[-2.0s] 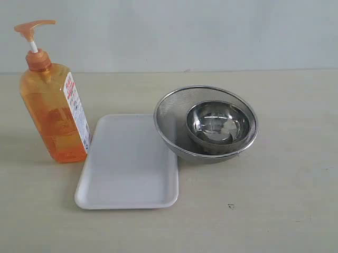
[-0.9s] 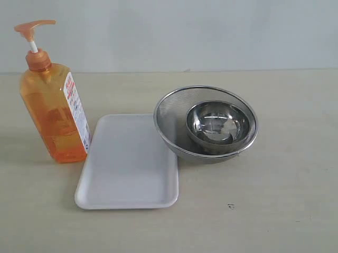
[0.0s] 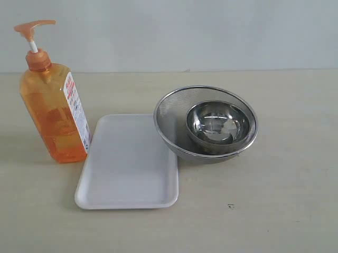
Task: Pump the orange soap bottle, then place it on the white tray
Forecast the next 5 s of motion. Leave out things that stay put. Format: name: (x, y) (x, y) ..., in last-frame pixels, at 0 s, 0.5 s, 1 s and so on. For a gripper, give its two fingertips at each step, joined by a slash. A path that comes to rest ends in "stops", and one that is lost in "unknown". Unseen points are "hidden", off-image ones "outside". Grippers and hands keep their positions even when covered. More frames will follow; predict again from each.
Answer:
robot's left gripper: outside outside outside outside outside outside outside (14, 112)/(17, 112) (37, 115)/(39, 115) (42, 113)/(44, 113) (44, 113)/(46, 113)

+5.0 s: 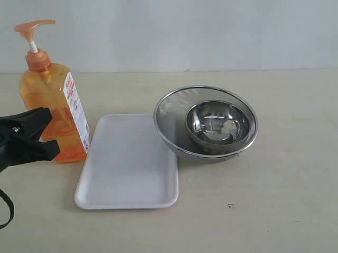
orange soap pump bottle: (54, 106) (54, 106) (54, 106) (54, 106) (58, 104) (61, 101) (62, 101) stops
robot's left gripper: (44, 113)/(46, 113) (44, 115)/(46, 115) (32, 114)/(59, 116) (28, 116)/(76, 116) (33, 102)/(80, 101) (24, 97)/(74, 95) (35, 94)/(82, 93) (37, 79)/(85, 78) (38, 83)/(85, 83) (38, 94)/(84, 93) (48, 87)/(80, 87)

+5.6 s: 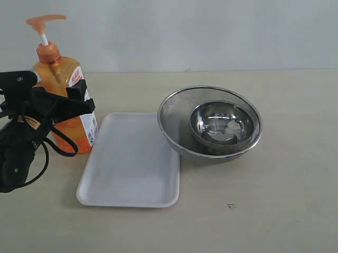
orange soap pump bottle: (64, 98) (64, 98) (63, 91) (60, 69) (71, 47) (111, 33) (170, 22) (235, 30) (305, 56) (314, 77) (313, 94)
robot's left gripper: (50, 85)/(81, 85) (50, 85)/(81, 84) (50, 77)/(81, 77) (43, 51)/(77, 52) (60, 27)/(93, 30) (104, 6)/(137, 14) outside outside/(266, 1) (301, 13)/outside (321, 49)/outside (307, 65)/outside

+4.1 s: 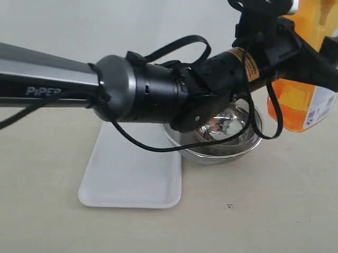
orange soap pump bottle: (314, 63) (313, 81) (311, 97) (305, 108) (296, 116) (289, 118) (289, 119) (290, 119) (290, 119) (295, 126) (295, 126)
metal mesh strainer: (212, 124) (212, 124) (212, 124) (210, 123) (208, 121) (205, 118) stops
small steel bowl: (224, 127) (224, 127) (224, 127) (223, 126) (220, 124) (216, 121) stops
robot's left gripper: (311, 22)/outside (319, 47)/outside (305, 68)/outside (296, 83)/(333, 99) (287, 92)/(322, 109) (279, 92)/(313, 107) (277, 91)/(315, 107) (278, 79)/(327, 97) (283, 72)/(334, 92) (277, 72)/(333, 97) (204, 73)/(258, 96)

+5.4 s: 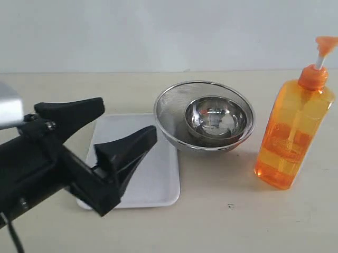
robot's left gripper: (107, 104)/(157, 131) (44, 130)/(84, 162) (26, 132)/(63, 159) (26, 133)/(63, 159) (30, 138)/(67, 165) (31, 139)/(68, 167) (31, 139)/(68, 167) (33, 142)/(70, 170) stops
robot's right gripper: outside outside outside outside (278, 108)/(278, 108) (273, 167)/(273, 167) (262, 161)/(262, 161) (255, 159)/(255, 159) (259, 154)/(259, 154) (286, 132)/(286, 132) (262, 157)/(262, 157)

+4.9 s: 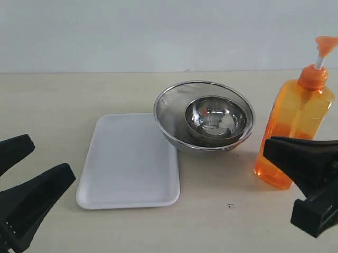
orange soap pump bottle: (295, 126) (295, 126) (295, 126) (295, 126) (295, 126) (295, 126) (295, 126) (300, 126) (305, 125) (309, 124) (309, 124)
robot's right gripper: (269, 147)/(269, 147) (273, 176)/(273, 176) (275, 168)/(275, 168) (289, 140)/(289, 140) (289, 124)/outside (273, 127)/(326, 124) (271, 116)/(325, 120) (268, 112)/(321, 117) (276, 117)/(332, 112) (289, 126)/outside (281, 115)/(335, 122)

